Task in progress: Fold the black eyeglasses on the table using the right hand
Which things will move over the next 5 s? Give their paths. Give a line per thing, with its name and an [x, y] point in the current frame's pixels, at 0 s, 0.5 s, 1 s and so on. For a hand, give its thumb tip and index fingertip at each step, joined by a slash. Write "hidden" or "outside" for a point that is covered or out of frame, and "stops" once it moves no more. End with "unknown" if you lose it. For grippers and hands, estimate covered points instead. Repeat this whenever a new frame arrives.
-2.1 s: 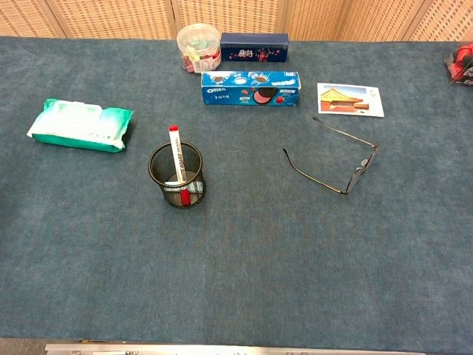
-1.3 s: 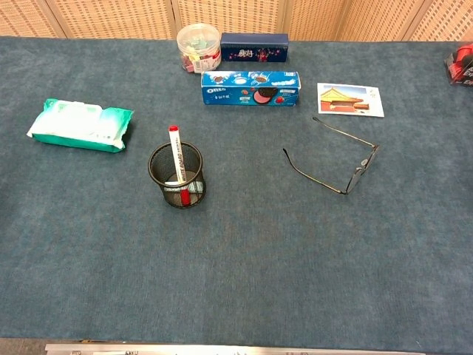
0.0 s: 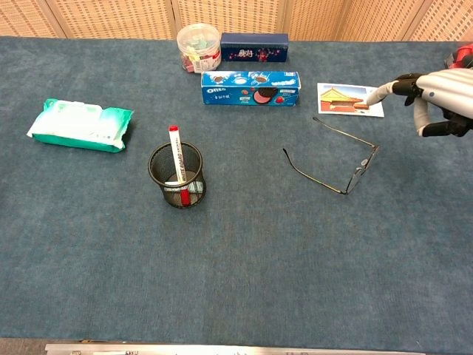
black eyeglasses: [340, 159] [340, 159] [340, 159] [340, 159] [340, 161] [341, 167] [341, 167] [341, 167] [341, 167] [344, 168] [358, 172]
right robot hand: [419, 101]/[366, 104] [392, 124]/[345, 130] [378, 139]/[337, 148] [373, 150]/[339, 164] [378, 153]/[349, 172] [384, 153]/[367, 180] [382, 146]/[365, 173] [373, 150]/[355, 176] [370, 149]/[353, 174] [373, 157]/[359, 183] [389, 167]/[376, 193]

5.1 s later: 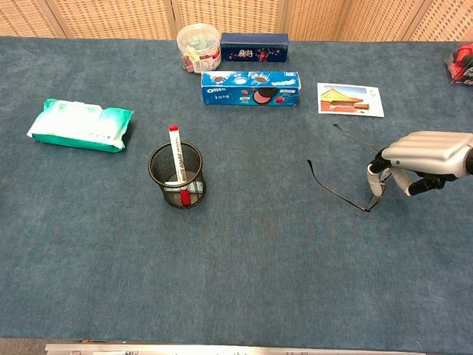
black eyeglasses: [361, 173] [414, 198] [401, 192] stops
right robot hand: [392, 169]/[379, 195] [419, 189]/[404, 215] [418, 186]/[403, 212] [421, 180]/[403, 206] [424, 146]/[397, 172] [403, 133]/[367, 134] [378, 171]/[331, 111] [378, 201]/[326, 143] [378, 209]/[330, 156] [386, 213]/[337, 166] [397, 208]/[349, 168]

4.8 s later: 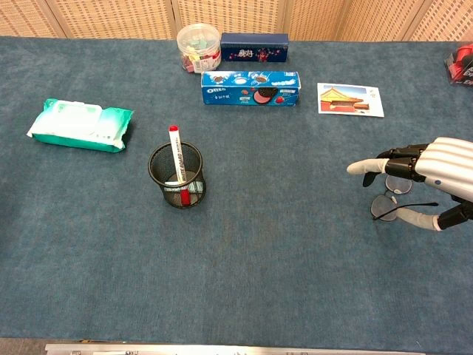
right robot hand: [395, 212]/[347, 170] [400, 203]/[353, 164] [406, 193]/[362, 157] [408, 185]/[367, 150] [408, 181]/[369, 148] [408, 178]/[370, 144] [409, 172]/[371, 137] [408, 169]/[372, 133] [411, 158]/[375, 119] [429, 139]/[394, 97] [453, 134]/[419, 90]

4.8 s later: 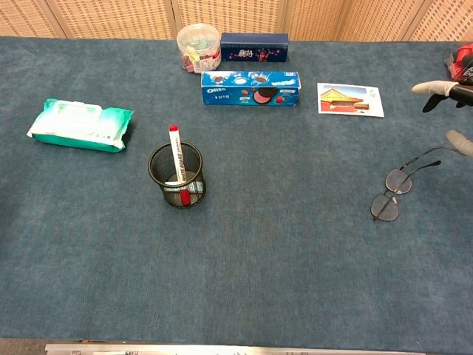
right robot hand: [447, 133]/[412, 89] [462, 136]/[429, 92] [456, 137]/[425, 93] [444, 141]/[412, 98] [434, 155]/[401, 114] [431, 159]/[397, 119] [434, 153]/[399, 112] [424, 155]/[390, 118] [413, 161]/[379, 125] [414, 159]/[380, 123] [413, 156]/[380, 122]

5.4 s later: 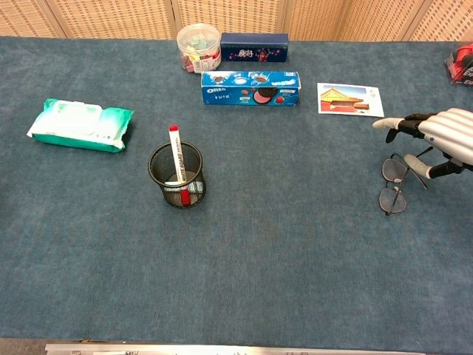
right robot hand: [405, 157]/[372, 125] [404, 159]/[372, 129] [404, 159]/[373, 128] [403, 156]/[371, 123] [402, 156]/[369, 123] [393, 168]/[359, 136] [391, 171]/[357, 140] [401, 159]/[368, 126] [406, 151]/[374, 118] [396, 154]/[365, 123] [391, 159]/[361, 129]

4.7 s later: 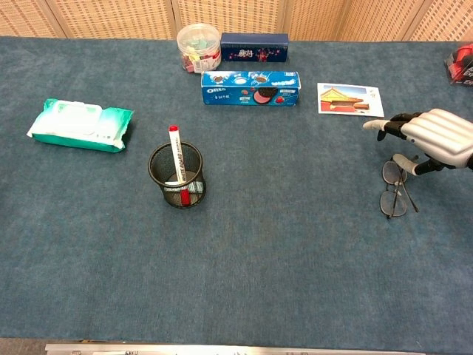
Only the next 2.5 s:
right robot hand: [394, 156]/[363, 126] [389, 161]/[359, 132] [390, 161]/[360, 132] [439, 125]/[410, 83] [469, 103]/[440, 53] outside

